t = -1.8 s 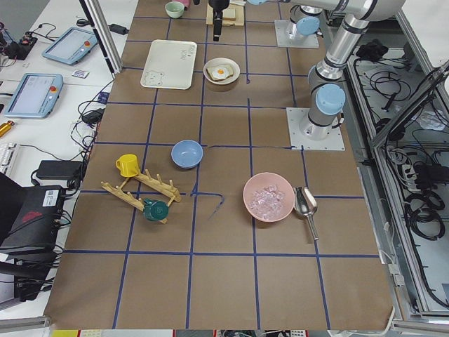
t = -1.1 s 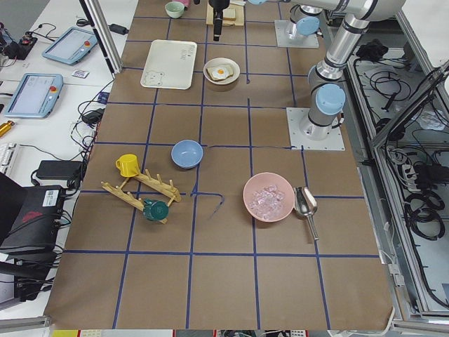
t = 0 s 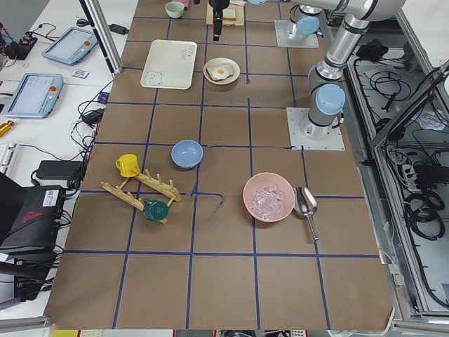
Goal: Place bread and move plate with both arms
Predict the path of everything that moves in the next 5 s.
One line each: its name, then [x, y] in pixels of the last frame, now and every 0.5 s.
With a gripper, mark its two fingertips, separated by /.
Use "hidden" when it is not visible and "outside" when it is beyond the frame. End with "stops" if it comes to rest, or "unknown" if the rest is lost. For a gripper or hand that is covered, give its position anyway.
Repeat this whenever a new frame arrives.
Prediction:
robot's right gripper: outside outside [221, 1]/outside [217, 5]/outside [214, 8]/[216, 1] [216, 13]/[217, 5] [217, 16]/[218, 8] [216, 17]/[217, 10] [217, 17]/[217, 12] [217, 17]/[218, 15] [217, 12]/[217, 11]

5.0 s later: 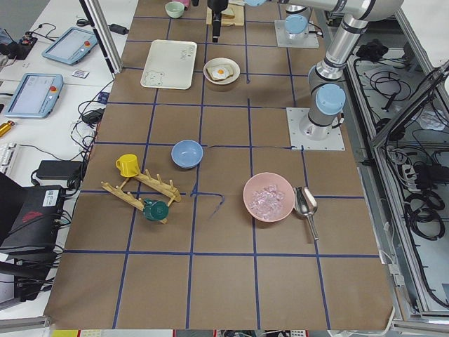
plain bread slice: [227, 13] [227, 11] [229, 26] [230, 44] [229, 57] [223, 63] [219, 67] stops
robot's left gripper: [215, 43]/[215, 28] [215, 43]/[215, 28] [215, 43]/[215, 28] [215, 43]/[215, 28] [215, 44]/[215, 29] [215, 44]/[215, 29] [217, 46]/[216, 31] [216, 46]/[216, 31] [217, 49]/[216, 34] [210, 61]/[210, 47] [206, 79]/[205, 66]
robot's right gripper: [217, 12]/[217, 12] [217, 5]/[217, 5] [216, 19]/[216, 18] [223, 44]/[223, 43] [219, 53]/[219, 53] [217, 58]/[217, 57] [211, 61]/[213, 58] [202, 46]/[207, 36] [202, 25]/[204, 15] [203, 20]/[205, 9] [203, 20]/[204, 9]

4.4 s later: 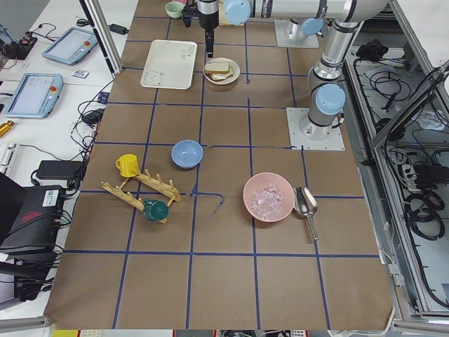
robot's left gripper: [211, 59]/[210, 45] [207, 77]/[205, 63] [205, 82]/[203, 69] [208, 84]/[206, 71] [210, 85]/[208, 72] [216, 86]/[214, 74] [223, 91]/[221, 79] [224, 91]/[223, 79] [224, 90]/[223, 82] [223, 86]/[223, 85] [217, 81]/[217, 80]
robot's right gripper: [203, 20]/[205, 9] [203, 20]/[205, 9] [203, 18]/[203, 8] [205, 13]/[205, 2] [212, 7]/outside [214, 5]/outside [216, 5]/outside stops

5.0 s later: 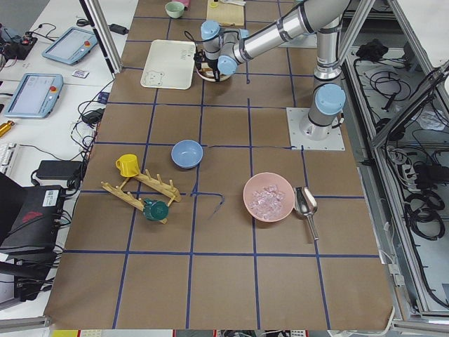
plain bread slice: [210, 65] [204, 60] [197, 56] [180, 55] [170, 55] stops
cream round plate: [214, 68] [208, 64] [201, 60] [184, 58] [173, 58] [172, 60] stops
bread slice with fried egg: [213, 69] [207, 64] [200, 60] [183, 59] [172, 60] stops
robot's left gripper: [218, 81]/[218, 81] [213, 75]/[213, 74] [204, 71]/[204, 71] [185, 69]/[185, 69] [174, 71]/[173, 71] [174, 74]/[174, 73] [175, 74]/[175, 67] [186, 61]/[185, 46] [210, 44]/[210, 29] [214, 37]/[214, 22] [204, 40]/[204, 26]

